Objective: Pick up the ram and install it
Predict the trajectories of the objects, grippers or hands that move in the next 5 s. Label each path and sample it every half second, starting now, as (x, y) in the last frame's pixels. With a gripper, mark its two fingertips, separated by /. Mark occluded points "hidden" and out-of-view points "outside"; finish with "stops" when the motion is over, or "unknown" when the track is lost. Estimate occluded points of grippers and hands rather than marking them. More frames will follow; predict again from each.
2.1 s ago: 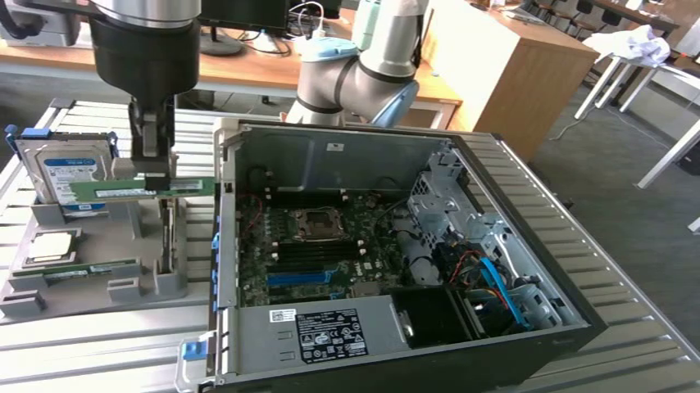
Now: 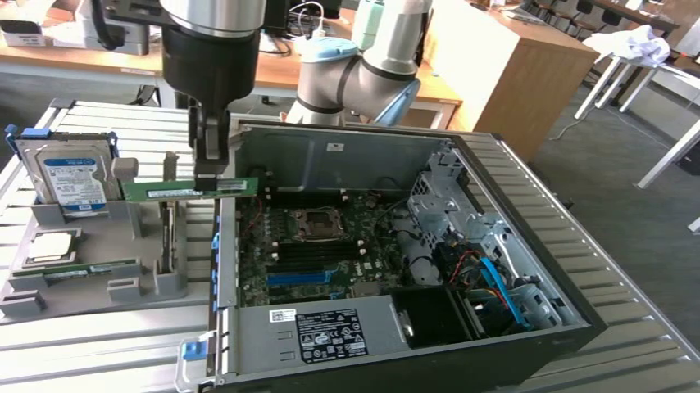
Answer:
green RAM stick: (191, 190) (198, 190) (205, 190) (210, 190) (216, 190) (222, 190) (229, 190) (235, 190) (241, 190) (248, 190) (254, 190)
gripper: (204, 187)/(205, 188) (211, 187)/(211, 188) (217, 187)/(217, 188) (222, 187)/(222, 188) (227, 187)/(227, 188) (232, 187)/(232, 188) (238, 187)/(238, 188) (246, 187)/(246, 189) (253, 187)/(253, 189) (260, 187)/(260, 189) (265, 187)/(265, 189)

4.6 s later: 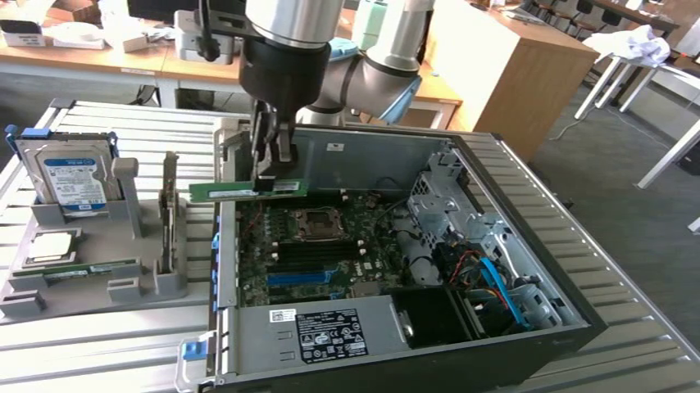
green RAM stick: (249, 190) (256, 190) (262, 190) (269, 190) (276, 190) (282, 190) (288, 191) (296, 191) (306, 191) (319, 190) (331, 189)
gripper: (261, 187)/(261, 189) (266, 188)/(267, 189) (272, 188)/(272, 189) (277, 188)/(278, 189) (282, 188)/(282, 189) (292, 188)/(292, 189) (298, 188)/(298, 190) (307, 188)/(308, 190) (318, 188)/(318, 190) (330, 188)/(330, 190) (344, 188)/(345, 189)

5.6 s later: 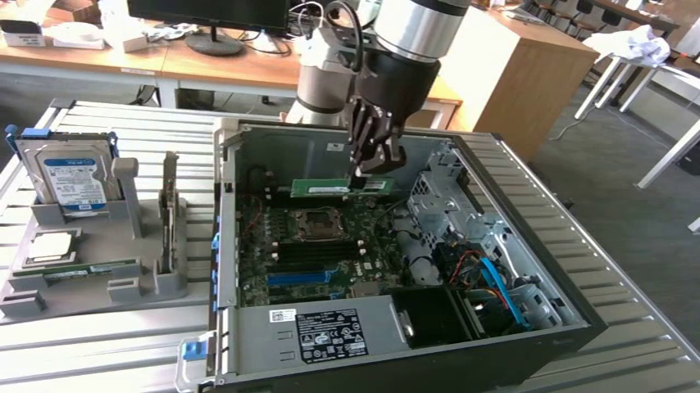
green RAM stick: (342, 188) (346, 184) (349, 181) (352, 177) (355, 174) (358, 174) stops
gripper: (353, 185)/(353, 186) (357, 181)/(358, 182) (362, 177)/(363, 178) (365, 174)/(365, 175) (367, 172)/(368, 173) (373, 170)/(374, 171) stops

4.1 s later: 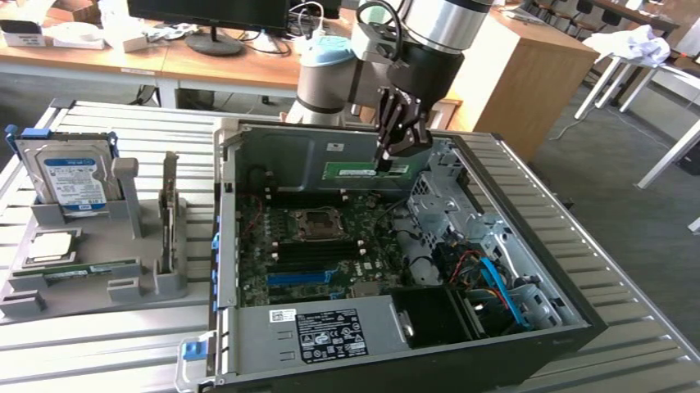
green RAM stick: (366, 171) (364, 172) (362, 172) (359, 173) (355, 175) (351, 177) (349, 180) (348, 183) (348, 185) stops
gripper: (380, 168)/(380, 170) (380, 168)/(380, 170) (377, 169)/(378, 170) (372, 170)/(373, 171) (368, 172)/(368, 173) (362, 174)/(363, 175) (360, 177)/(360, 178) (359, 180)/(359, 181) (358, 183)/(359, 184) stops

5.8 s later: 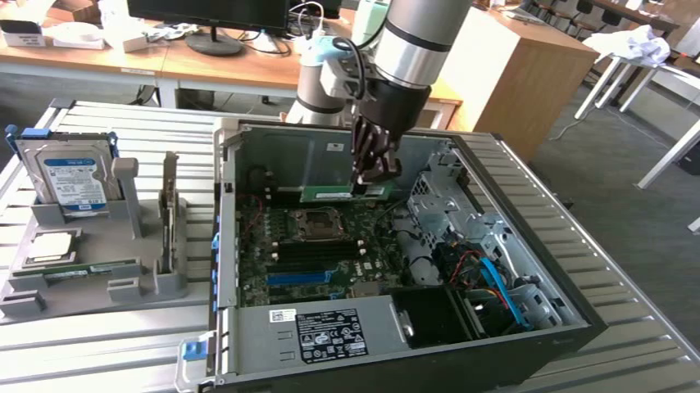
green RAM stick: (346, 193) (345, 195) (345, 197) (344, 199) (343, 201) (343, 203) (342, 205) (342, 207) stops
gripper: (356, 191)/(356, 193) (355, 193)/(355, 194) (355, 195)/(355, 196) (354, 197)/(354, 198) (353, 199)/(354, 200) (352, 201)/(353, 202) (352, 203)/(352, 204) (351, 205)/(352, 206) stops

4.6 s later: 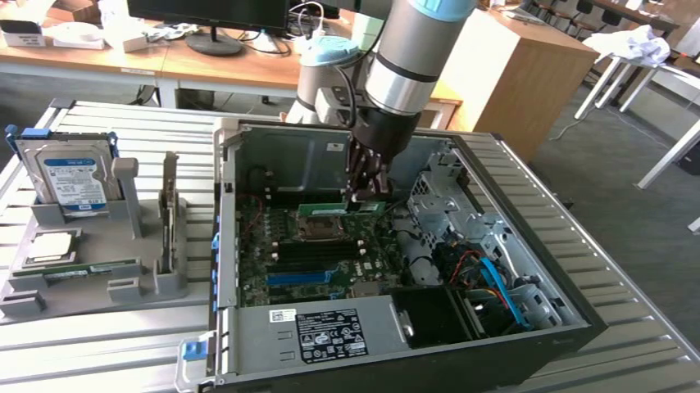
green RAM stick: (341, 210) (341, 211) (339, 213) (337, 215) (335, 216) (333, 218) (332, 219) (331, 221) stops
gripper: (350, 208)/(351, 209) (350, 210)/(350, 211) (349, 211)/(349, 212) (347, 213)/(347, 214) (344, 215)/(344, 216) (342, 217)/(343, 218) (342, 218)/(342, 219) (340, 219)/(341, 220) stops

